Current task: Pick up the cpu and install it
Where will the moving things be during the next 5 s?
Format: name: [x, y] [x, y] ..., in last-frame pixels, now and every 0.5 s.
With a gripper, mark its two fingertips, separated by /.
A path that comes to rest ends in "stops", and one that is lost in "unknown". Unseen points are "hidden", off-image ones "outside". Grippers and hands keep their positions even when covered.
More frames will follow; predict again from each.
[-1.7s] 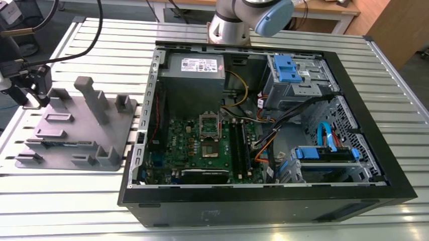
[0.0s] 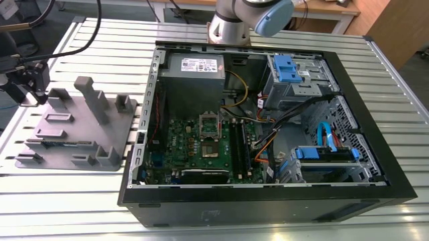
square silver CPU chip: [30, 100] [28, 99] [26, 97] [25, 95] [23, 94] [22, 92] [21, 91] [21, 90] stops
gripper: [46, 109]/[27, 108] [44, 107]/[25, 106] [42, 105]/[23, 104] [41, 104]/[22, 103] [40, 102]/[20, 101] [39, 101]/[19, 100] [38, 100]/[18, 99] [37, 99]/[17, 98] stops

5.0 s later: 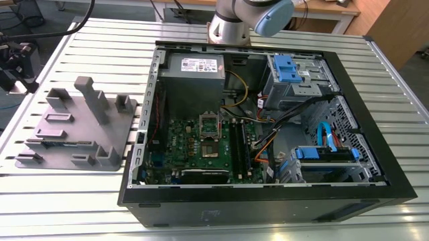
square silver CPU chip: [19, 88] [18, 88] [17, 87] [17, 86] [16, 86] [16, 85] [15, 85] [14, 84] [13, 82] stops
gripper: [35, 97]/[15, 96] [35, 97]/[15, 96] [34, 96]/[14, 95] [34, 95]/[14, 95] [34, 95]/[13, 94] [33, 95]/[13, 94] [32, 94]/[12, 93] [32, 93]/[11, 92] [31, 93]/[11, 92] [30, 91]/[9, 90] [29, 89]/[8, 88]

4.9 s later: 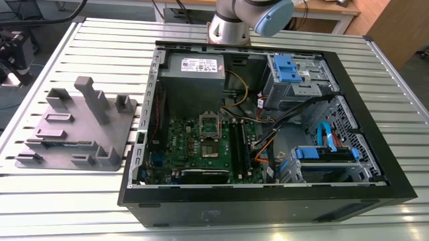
square silver CPU chip: [11, 80] [10, 78] [8, 76] [6, 73] [4, 71] [2, 69] [1, 66] [0, 65] [0, 65] [2, 65] [5, 65]
gripper: [29, 90]/[8, 89] [27, 87]/[6, 87] [25, 85]/[4, 84] [24, 83]/[2, 82] [22, 80]/outside [20, 77]/outside [18, 75]/outside [17, 74]/outside [17, 74]/outside [19, 74]/outside [22, 74]/outside

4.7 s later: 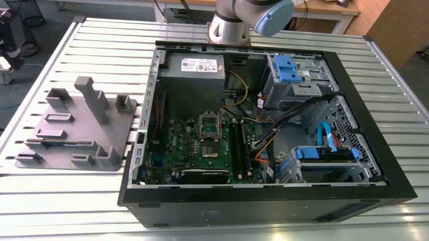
square silver CPU chip: [2, 65] [6, 65] [11, 65] [15, 65] [19, 65] [24, 65] [27, 65] [31, 66] [34, 66] [37, 66] [40, 66]
gripper: [20, 74]/outside [23, 74]/[1, 73] [27, 74]/[5, 73] [31, 74]/[9, 73] [36, 74]/[14, 73] [40, 74]/[18, 73] [44, 74]/[22, 73] [47, 74]/[25, 73] [50, 74]/[28, 73] [53, 74]/[31, 73] [56, 74]/[34, 74]

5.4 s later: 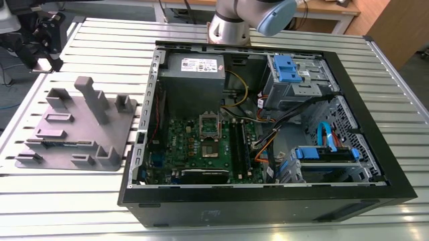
square silver CPU chip: [42, 66] [46, 66] [49, 66] [52, 66] [56, 66] [61, 67] [67, 67] [73, 67] [78, 67] [82, 67] [86, 68]
gripper: [58, 74]/[36, 74] [62, 75]/[40, 74] [64, 75]/[42, 74] [67, 75]/[45, 74] [71, 75]/[49, 74] [76, 75]/[54, 74] [82, 75]/[60, 74] [88, 75]/[66, 74] [93, 75]/[71, 74] [98, 75]/[76, 74] [101, 75]/[79, 74]

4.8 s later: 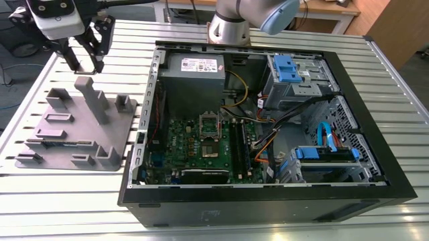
square silver CPU chip: [85, 68] [87, 68] [89, 68] [91, 68] [93, 68] [95, 68] [97, 68] [100, 68] [102, 68] stops
gripper: [100, 75]/[78, 74] [103, 75]/[81, 74] [105, 75]/[84, 74] [107, 75]/[85, 74] [108, 75]/[86, 74] [108, 75]/[86, 74] [110, 75]/[88, 74] [113, 75]/[92, 74] [116, 75]/[94, 74] stops

